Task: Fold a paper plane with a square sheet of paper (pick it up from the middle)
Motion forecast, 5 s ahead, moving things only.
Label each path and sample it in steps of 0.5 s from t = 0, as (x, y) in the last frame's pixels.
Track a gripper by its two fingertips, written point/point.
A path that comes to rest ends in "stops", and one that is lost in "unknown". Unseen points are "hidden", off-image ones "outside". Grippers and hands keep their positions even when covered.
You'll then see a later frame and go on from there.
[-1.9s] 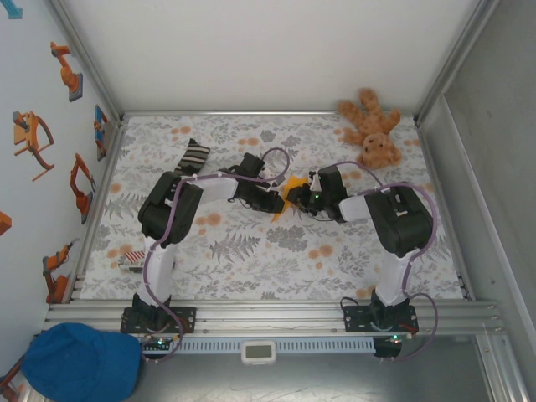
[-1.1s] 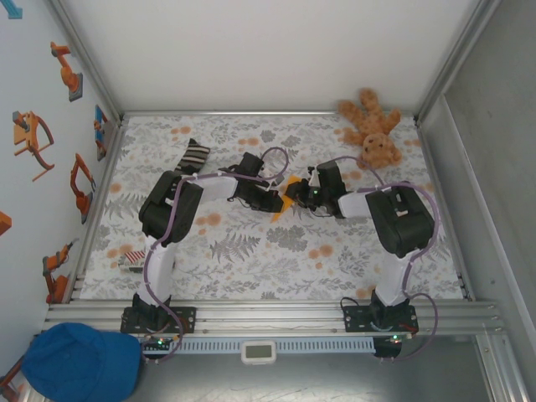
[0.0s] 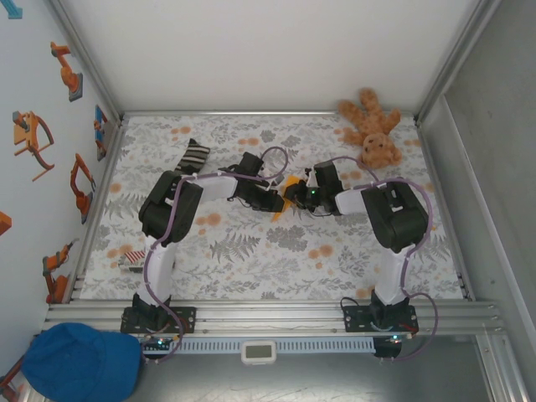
robot's left gripper: (282, 211)/(284, 212) (282, 211)/(283, 211) (282, 211)/(283, 211) (282, 211)/(283, 211) (281, 211)/(284, 211) (278, 214)/(281, 214) (276, 218)/(279, 218) (275, 201)/(278, 201) (286, 212)/(287, 212) stops

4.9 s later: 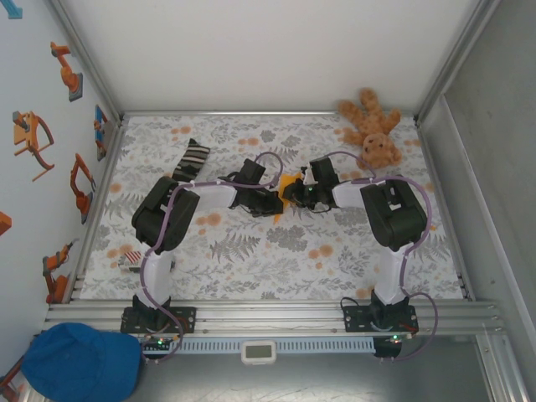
robot's left gripper: (283, 213)/(284, 213) (282, 215)/(283, 215) (280, 217)/(281, 217) (268, 234)/(268, 234) (279, 203)/(279, 203) (279, 211)/(279, 211) stops
robot's right gripper: (282, 196)/(284, 198) (282, 197)/(284, 199) (283, 198)/(285, 199) (282, 199)/(284, 200) (281, 198)/(283, 199) (280, 198)/(282, 199) (287, 183)/(289, 183) (284, 187)/(285, 187) (284, 188)/(285, 188) (291, 180)/(291, 180) (311, 161)/(311, 161)

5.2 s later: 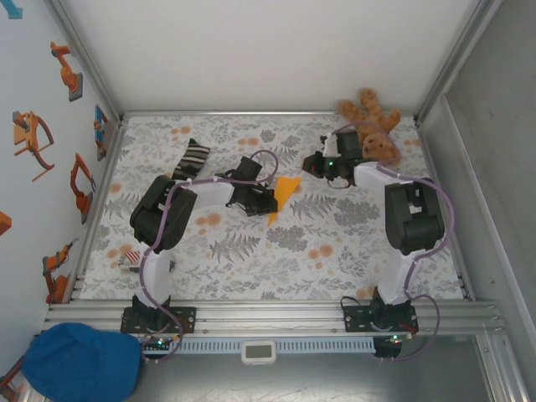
orange paper plane: (283, 193) (283, 193) (283, 193) (281, 191) (281, 191) (281, 191) (281, 191) (268, 185) (256, 179) (247, 176) (248, 186)
robot's left gripper: (277, 212)/(277, 212) (277, 212)/(277, 212) (277, 212)/(277, 212) (275, 208)/(279, 207) (233, 176)/(248, 170) (190, 183)/(217, 176) (189, 185)/(216, 179) (190, 186)/(216, 180) (187, 187)/(213, 179) (184, 198)/(203, 182) (201, 201)/(217, 185)
robot's right gripper: (301, 167)/(301, 167) (280, 194)/(280, 194) (293, 176)/(293, 176) (307, 161)/(307, 161) (294, 175)/(303, 178) (277, 186)/(292, 190) (278, 188)/(291, 191) (285, 189)/(290, 191) (285, 187)/(285, 187) (250, 168)/(250, 169) (252, 189)/(252, 189)

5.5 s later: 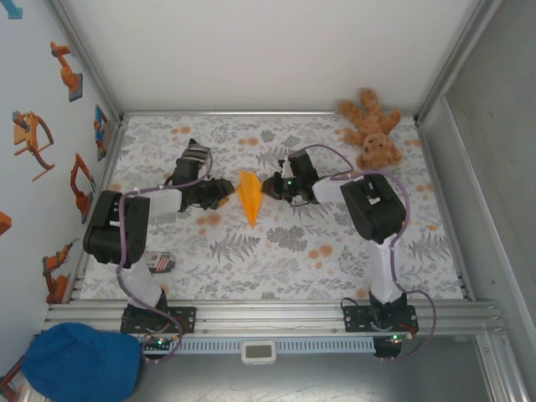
robot's left gripper: (229, 198)/(235, 192) (235, 193)/(239, 190) (243, 194)/(244, 194) (237, 187)/(237, 187) (236, 193)/(236, 193) (239, 194)/(239, 194) stops
robot's right gripper: (260, 190)/(260, 190) (261, 190)/(261, 190) (261, 190)/(261, 190) (268, 186)/(268, 186) (271, 190)/(271, 190) (273, 186)/(279, 189) (255, 198)/(267, 199) (248, 203)/(260, 204) stops

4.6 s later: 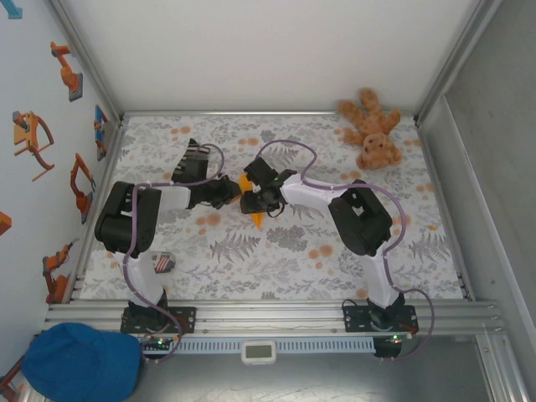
orange paper plane: (252, 198) (253, 197) (253, 197) (253, 197) (253, 196) (254, 196) (254, 195) (254, 195) (257, 193) (272, 188) (280, 182)
robot's left gripper: (243, 194)/(243, 194) (243, 195)/(243, 194) (243, 195)/(243, 194) (243, 194)/(243, 194) (243, 195)/(243, 194) (243, 194)/(243, 194) (243, 193)/(243, 193) (244, 193)/(244, 193) (242, 195)/(245, 192) (211, 182)/(223, 174) (203, 193)/(220, 181)
robot's right gripper: (245, 209)/(257, 208) (246, 206)/(258, 205) (247, 206)/(259, 205) (248, 207)/(260, 206) (252, 206)/(260, 205) (254, 207)/(262, 206) (256, 212)/(262, 210) (256, 205)/(260, 205) (258, 203)/(258, 203) (278, 189)/(278, 189) (282, 187)/(284, 187)

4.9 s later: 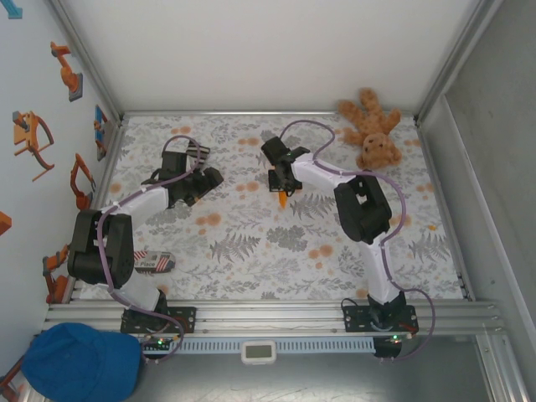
orange paper plane: (280, 182) (280, 182) (278, 178) (277, 174) (275, 170) (275, 170) (275, 171) (274, 170) (276, 169) stops
robot's left gripper: (203, 193)/(220, 181) (202, 193)/(220, 182) (202, 194)/(220, 182) (203, 194)/(220, 183) (204, 195)/(221, 183) (206, 197)/(224, 186) (207, 198)/(224, 187) (207, 198)/(225, 187) (205, 196)/(223, 184) (185, 181)/(210, 170) (136, 185)/(165, 174)
robot's right gripper: (282, 187)/(283, 187) (280, 188)/(286, 188) (280, 187)/(285, 187) (282, 189)/(282, 188) (276, 176)/(277, 176) (277, 179)/(279, 179) (275, 178)/(280, 178) (274, 178)/(281, 178) (276, 174)/(284, 174) (295, 141)/(314, 141) (363, 167)/(394, 174)

